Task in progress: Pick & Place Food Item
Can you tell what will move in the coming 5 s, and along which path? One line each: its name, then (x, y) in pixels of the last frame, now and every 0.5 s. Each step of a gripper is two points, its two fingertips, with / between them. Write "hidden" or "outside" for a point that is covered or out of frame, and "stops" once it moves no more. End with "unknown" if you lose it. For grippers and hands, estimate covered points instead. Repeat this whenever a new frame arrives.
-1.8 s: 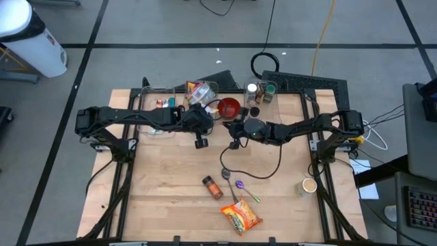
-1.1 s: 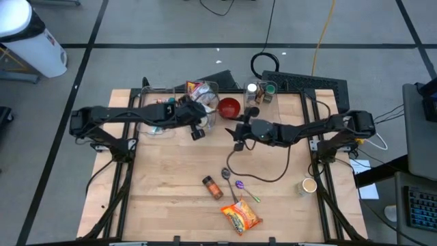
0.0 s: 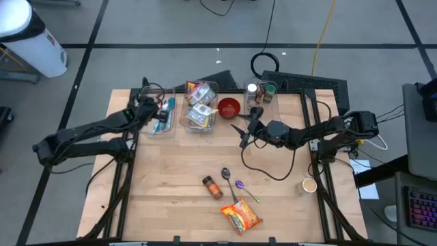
robot's left gripper: (155, 106)/(155, 106) (156, 106)/(156, 106) (162, 109)/(162, 109) (163, 109)/(164, 109) (165, 105)/(167, 105) (172, 99)/(173, 100) (192, 124)/(192, 126) (212, 169)/(211, 171) (233, 202)/(232, 205) (237, 191)/(237, 193) (242, 172)/(241, 183)
robot's right gripper: (231, 124)/(235, 115) (231, 118)/(235, 110) (231, 118)/(234, 110) (230, 119)/(234, 111) (231, 120)/(234, 112) (231, 124)/(234, 116) (233, 137)/(235, 129) (236, 171)/(234, 162) (244, 193)/(242, 183) (246, 197)/(245, 187) (246, 197)/(244, 187)

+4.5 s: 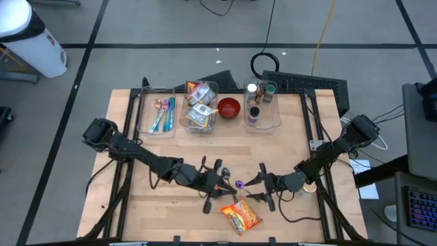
robot's left gripper: (237, 192)/(237, 194) (242, 173)/(241, 183) (238, 172)/(237, 186) (235, 177)/(233, 191) (236, 167)/(236, 181) (237, 159)/(237, 173) (242, 157)/(241, 170) (241, 166)/(240, 180) (241, 155)/(242, 168) (242, 146)/(244, 158) (242, 139)/(244, 151)
robot's right gripper: (246, 197)/(245, 187) (246, 197)/(244, 187) (253, 194)/(251, 183) (267, 182)/(266, 171) (291, 179)/(293, 170) (303, 183)/(305, 174) (311, 183)/(312, 173) (316, 189)/(315, 178) (316, 183)/(313, 172) (326, 184)/(324, 174) (325, 180)/(325, 177)

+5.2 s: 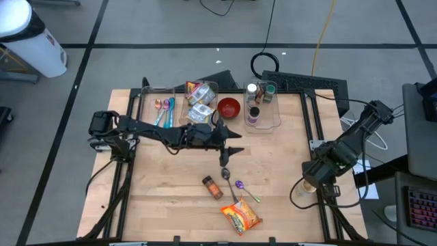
robot's right gripper: (325, 179)/(324, 177) (324, 183)/(323, 172) (317, 190)/(314, 173) (314, 188)/(312, 172) (311, 192)/(309, 177) (314, 193)/(312, 177) (309, 194)/(308, 179) (308, 194)/(308, 179) (308, 194)/(308, 180) (306, 195)/(305, 180) (313, 191)/(312, 176)

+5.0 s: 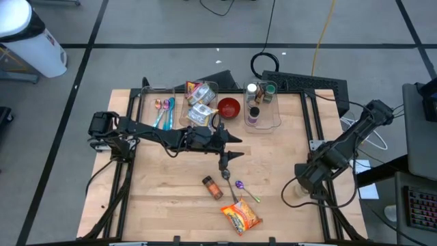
robot's right gripper: (313, 191)/(312, 176) (304, 182)/(304, 167) (295, 180)/(296, 163) (297, 184)/(298, 169) (288, 185)/(289, 171) (292, 192)/(284, 174) (304, 192)/(297, 172) (307, 199)/(299, 179) (305, 201)/(302, 181) (305, 200)/(303, 181) (311, 198)/(310, 179)

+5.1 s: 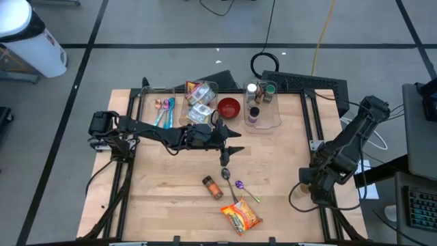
spice jar with tan lid: (302, 190) (301, 190) (302, 189) (303, 189) (303, 189) (303, 188) (287, 176) (273, 149) (268, 110) (263, 95) (263, 98)
robot's left gripper: (241, 135)/(244, 147) (242, 133)/(245, 145) (242, 133)/(245, 145) (242, 133)/(245, 145) (242, 133)/(245, 145) (242, 133)/(245, 145) (242, 133)/(245, 145) (237, 125)/(239, 138) (228, 119)/(230, 131) (219, 102)/(220, 114) (215, 93)/(216, 104)
robot's right gripper: (313, 198)/(312, 179) (313, 198)/(313, 180) (305, 197)/(304, 178) (304, 196)/(303, 178) (304, 198)/(303, 180) (303, 195)/(302, 182) (291, 190)/(291, 178) (268, 152)/(270, 142) (269, 117)/(273, 106) (267, 101)/(271, 92) (265, 103)/(269, 94)

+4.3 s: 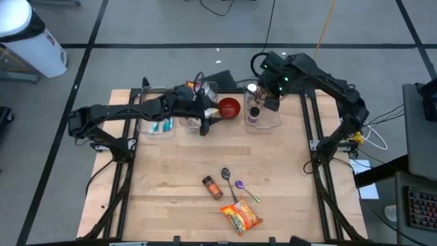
spice jar with tan lid: (264, 94) (263, 97) (263, 100) (263, 103) (262, 104) (262, 105) (262, 107) (262, 107) (262, 108) stops
robot's left gripper: (222, 107)/(224, 119) (216, 96)/(218, 107) stops
robot's right gripper: (267, 106)/(271, 96) (264, 99)/(269, 90) (264, 107)/(268, 98) (263, 111)/(267, 103) (263, 111)/(266, 103) (261, 110)/(265, 102) (262, 111)/(266, 103) (262, 111)/(266, 103) (261, 112)/(267, 100) (263, 103)/(270, 90) (251, 88)/(260, 75)

